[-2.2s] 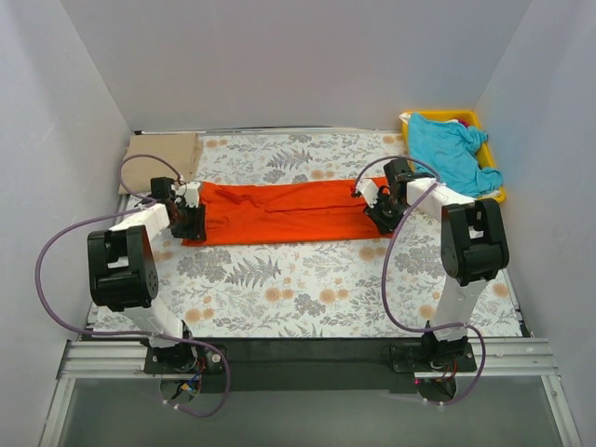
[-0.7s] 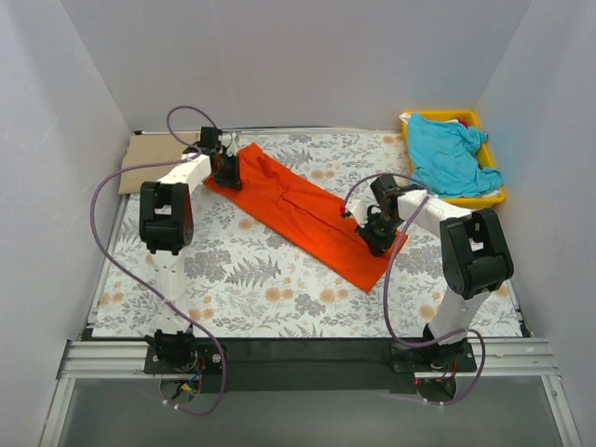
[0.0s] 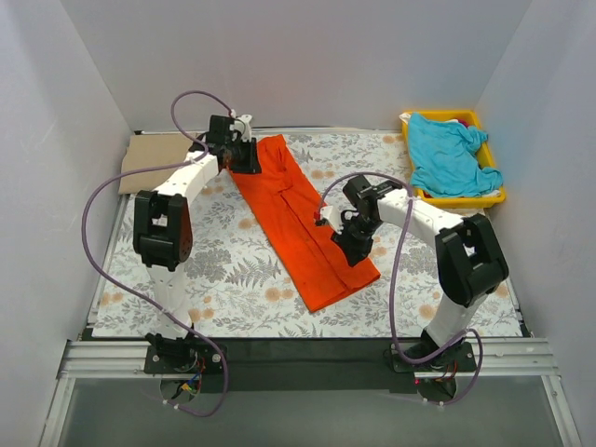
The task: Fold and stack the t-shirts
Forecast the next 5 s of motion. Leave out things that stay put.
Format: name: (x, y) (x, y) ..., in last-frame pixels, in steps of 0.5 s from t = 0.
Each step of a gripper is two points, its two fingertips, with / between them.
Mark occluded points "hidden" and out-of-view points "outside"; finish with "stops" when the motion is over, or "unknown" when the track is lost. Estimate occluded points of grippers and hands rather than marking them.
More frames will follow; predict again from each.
orange t-shirt: (303, 224) (304, 227) (293, 218) (284, 218) (282, 217) (282, 217) (283, 217) (284, 220) (283, 216) (282, 202) (282, 197)
robot's left gripper: (263, 170)/(266, 168) (273, 193)/(274, 193) (277, 180)/(279, 178) (258, 198)/(268, 193) (258, 277)/(265, 283) (264, 303)/(269, 312) (267, 306)/(268, 307) (267, 308)/(267, 308) (268, 300)/(268, 300) (263, 233)/(263, 233) (262, 209)/(262, 209)
robot's right gripper: (350, 265)/(351, 263) (348, 278)/(348, 278) (321, 278)/(321, 278) (312, 273)/(313, 269) (337, 297)/(336, 288) (325, 298)/(323, 290) (318, 294)/(317, 293) (327, 299)/(327, 299) (324, 289)/(324, 289) (316, 230)/(316, 230) (310, 205)/(310, 205)

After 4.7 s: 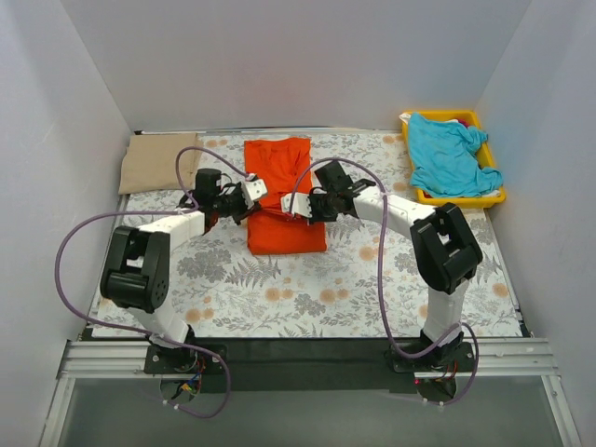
orange t-shirt: (282, 197) (282, 197) (282, 197) (281, 194) (280, 191) (279, 192) (279, 193) (278, 194) (277, 226) (279, 234) (280, 230)
robot's left gripper: (264, 215)/(264, 215) (260, 206)/(264, 208) (256, 188)/(258, 188) (261, 208)/(262, 206) (244, 201)/(251, 198) (246, 258)/(253, 266) (253, 248)/(259, 256) (254, 255)/(254, 255) (249, 284)/(249, 284) (251, 257)/(251, 257) (249, 214)/(249, 214)
robot's right gripper: (314, 215)/(314, 215) (310, 212)/(309, 195) (314, 181)/(314, 180) (309, 202)/(309, 202) (321, 206)/(326, 195) (322, 254)/(321, 239) (314, 243)/(313, 231) (313, 240)/(313, 240) (317, 262)/(317, 262) (317, 243)/(317, 243) (312, 205)/(312, 205)

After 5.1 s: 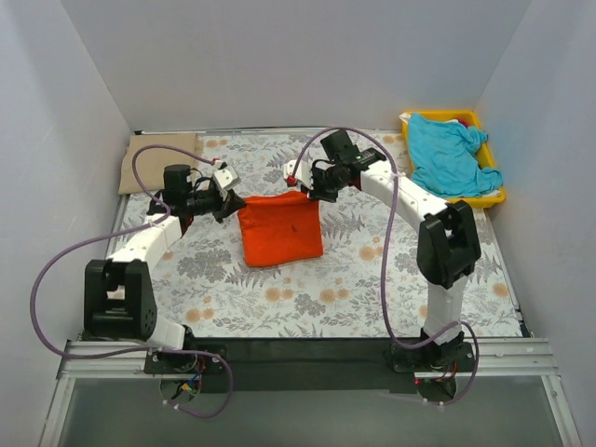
orange t-shirt: (280, 229) (277, 219) (274, 219) (273, 219) (271, 220) (276, 232) stops
robot's left gripper: (250, 210)/(250, 210) (243, 204)/(243, 204) (239, 210)/(240, 210) (232, 211)/(238, 204) (243, 194)/(248, 186) (250, 203)/(255, 195) (248, 194)/(254, 188) (255, 207)/(259, 203) stops
robot's right gripper: (311, 198)/(311, 198) (300, 188)/(300, 188) (296, 192)/(298, 177) (296, 189)/(297, 184) (296, 227)/(298, 225) (291, 228)/(294, 222) (312, 206)/(320, 194) (313, 209)/(317, 203) (314, 206)/(314, 206) (310, 208)/(317, 200) (313, 212)/(316, 207)

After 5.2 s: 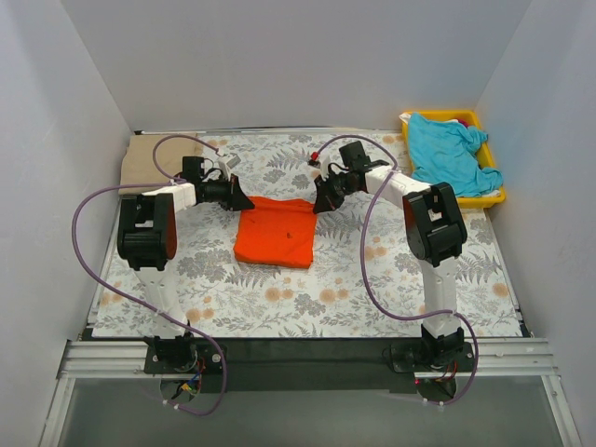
orange t-shirt: (276, 232) (275, 229) (275, 224) (276, 219) (277, 217) (278, 218) (278, 219) (280, 218) stops
robot's left gripper: (258, 206)/(258, 206) (251, 198)/(251, 198) (250, 193)/(250, 193) (253, 186)/(253, 186) (263, 184)/(264, 183) (249, 184)/(253, 175) (262, 221)/(263, 217) (253, 234)/(253, 230) (253, 178)/(253, 175) (252, 181)/(251, 173) (197, 174)/(197, 158)
robot's right gripper: (314, 210)/(314, 210) (311, 196)/(311, 196) (307, 198)/(307, 198) (313, 191)/(313, 191) (319, 193)/(319, 193) (319, 193)/(331, 185) (285, 220)/(288, 218) (298, 244)/(301, 243) (297, 231)/(300, 228) (299, 222)/(306, 216) (248, 181)/(263, 167)

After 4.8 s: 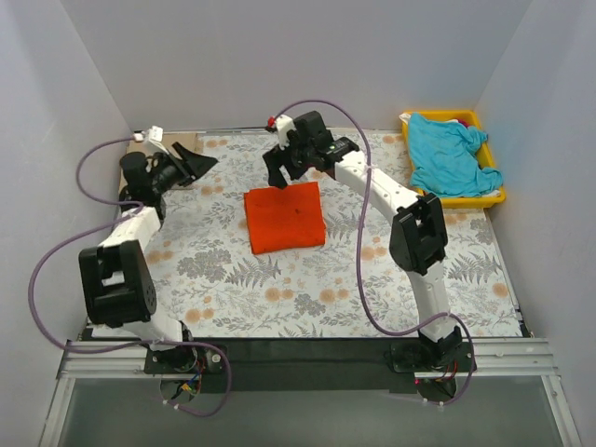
orange t-shirt: (285, 218) (285, 218) (285, 218) (285, 218) (283, 217) (282, 217) (282, 216) (271, 208) (245, 190) (220, 171) (205, 159)
robot's left gripper: (214, 163)/(214, 152) (195, 206)/(196, 187) (201, 230)/(203, 210) (213, 242)/(214, 221) (235, 242)/(237, 222) (254, 225)/(255, 207) (259, 209)/(259, 199) (258, 204)/(258, 202) (235, 181)/(236, 180) (205, 155)/(206, 154) (184, 141)/(185, 140)
robot's right gripper: (270, 182)/(285, 168) (238, 218)/(251, 205) (244, 211)/(249, 206) (246, 207)/(246, 207) (246, 194)/(246, 194) (246, 197)/(246, 197) (246, 196)/(246, 196) (245, 193)/(257, 187) (293, 148)/(315, 140) (313, 165)/(335, 157) (314, 164)/(335, 157)

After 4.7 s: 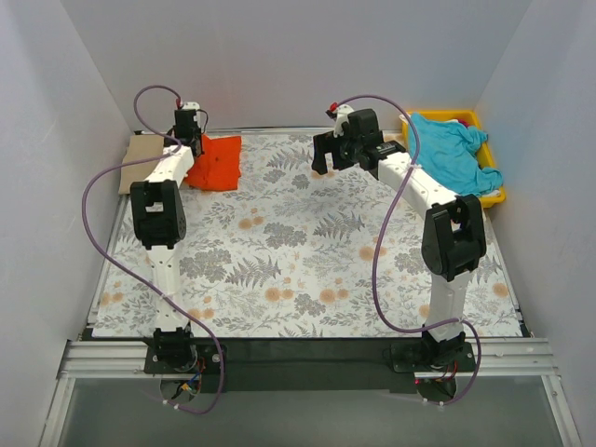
orange t-shirt: (210, 163) (201, 156) (193, 149) (184, 142) (177, 142) (171, 151) (166, 154) stops
robot's left gripper: (195, 148)/(196, 147) (177, 134)/(178, 133) (176, 130)/(177, 129) (171, 117)/(173, 116) (160, 120)/(162, 119) (157, 143)/(158, 142) (152, 149)/(153, 148) (148, 148)/(151, 146) (128, 133)/(134, 128) (142, 154)/(144, 152) (130, 166)/(133, 162)
robot's right gripper: (314, 164)/(335, 157) (314, 164)/(335, 157) (313, 164)/(335, 157) (313, 164)/(334, 158) (313, 165)/(334, 158) (312, 170)/(333, 163) (311, 172)/(332, 165) (311, 172)/(331, 166) (311, 174)/(332, 166) (315, 181)/(336, 172) (330, 183)/(353, 172)

